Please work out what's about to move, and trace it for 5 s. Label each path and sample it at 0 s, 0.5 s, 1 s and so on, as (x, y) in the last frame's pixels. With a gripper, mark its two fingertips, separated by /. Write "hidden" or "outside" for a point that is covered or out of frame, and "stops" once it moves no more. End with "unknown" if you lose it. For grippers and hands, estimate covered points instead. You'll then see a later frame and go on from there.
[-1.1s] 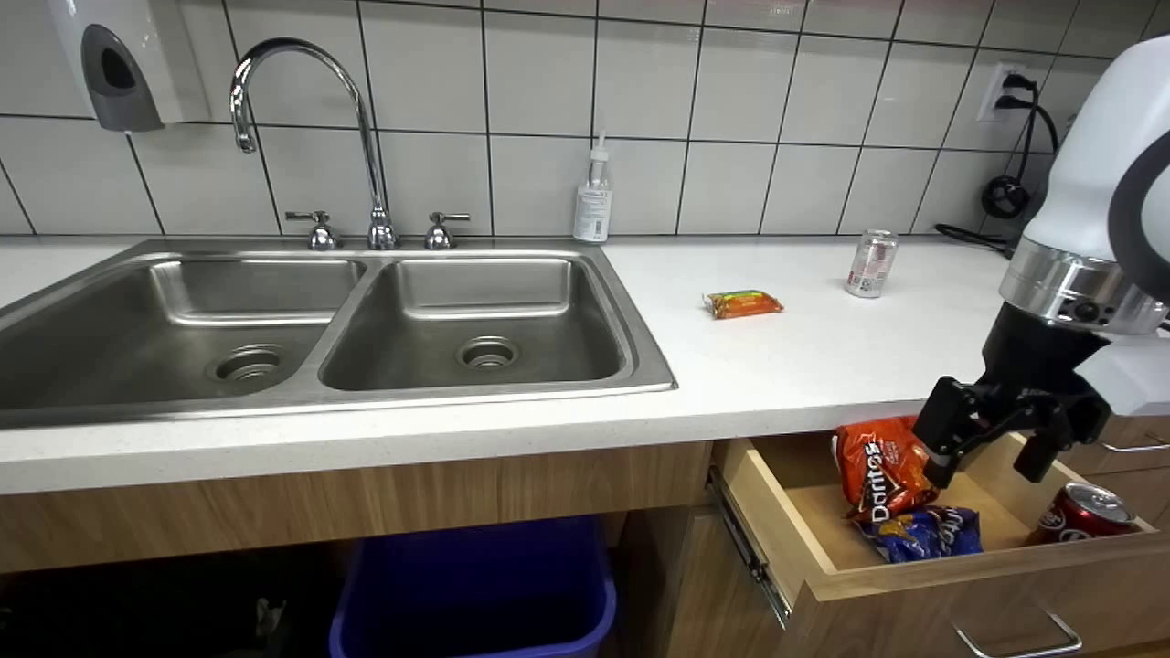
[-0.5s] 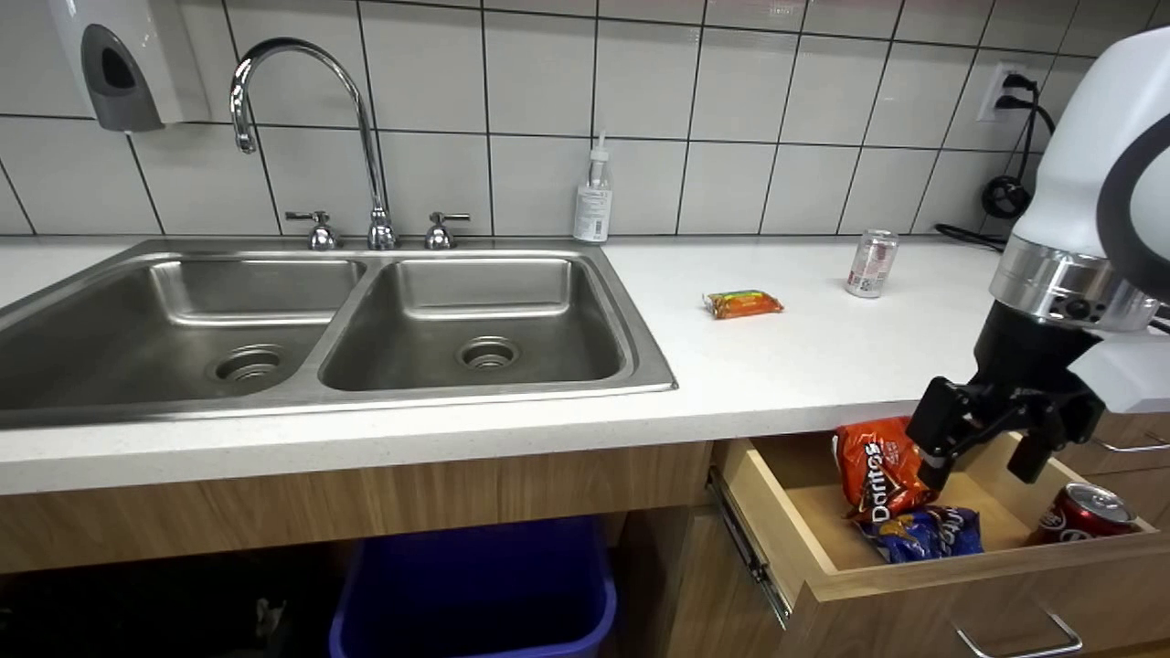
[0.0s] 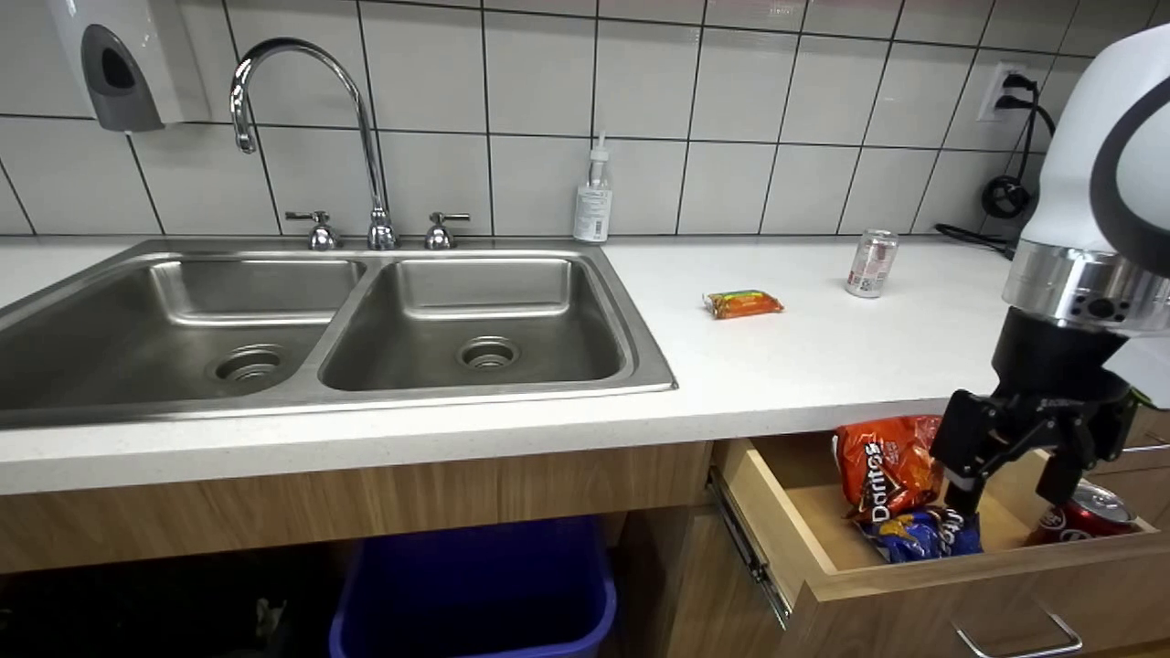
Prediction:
wooden drawer: (940, 537) (940, 537) (940, 537) (940, 537) (940, 537) (939, 537) (936, 534) (933, 531) (929, 527) (918, 516) (909, 505)
blue Doritos bag: (923, 537) (923, 537) (923, 537) (923, 537) (923, 537) (923, 537) (919, 532) (914, 527) (909, 521) (896, 509) (886, 495)
gripper: (1042, 497)/(961, 511) (1099, 524)/(1016, 543) (1134, 542)/(1053, 566) (1158, 579)/(1076, 607) (1158, 598)/(1083, 632) (1133, 605)/(1063, 639) (1110, 603)/(1036, 631) (1095, 594)/(1020, 619) (1077, 582)/(1002, 605) (1060, 567)/(986, 589) (1040, 554)/(968, 574)

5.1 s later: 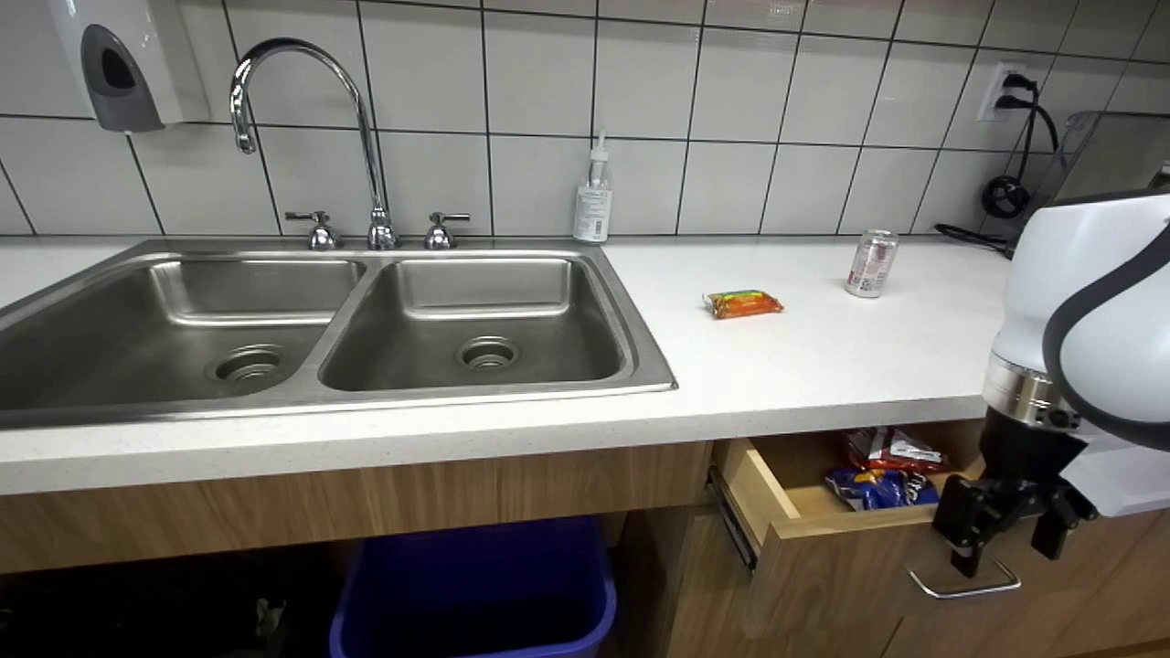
wooden drawer: (907, 503) (897, 492) (889, 482) (880, 473) (871, 463) (863, 456) stops
red Doritos bag: (892, 446) (880, 438) (870, 430) (863, 424) hidden hidden hidden hidden hidden hidden hidden
blue Doritos bag: (883, 492) (872, 479) (862, 468) (853, 456) (842, 445) (834, 437) stops
gripper: (1037, 551)/(966, 572) (1017, 534)/(948, 553) (1004, 523)/(936, 541) (988, 508)/(921, 525) (970, 492)/(906, 508) (958, 479)/(895, 495) (948, 471)/(886, 489) (949, 432)/(887, 450) (950, 377)/(887, 397) (945, 331)/(881, 349) (951, 297)/(885, 314)

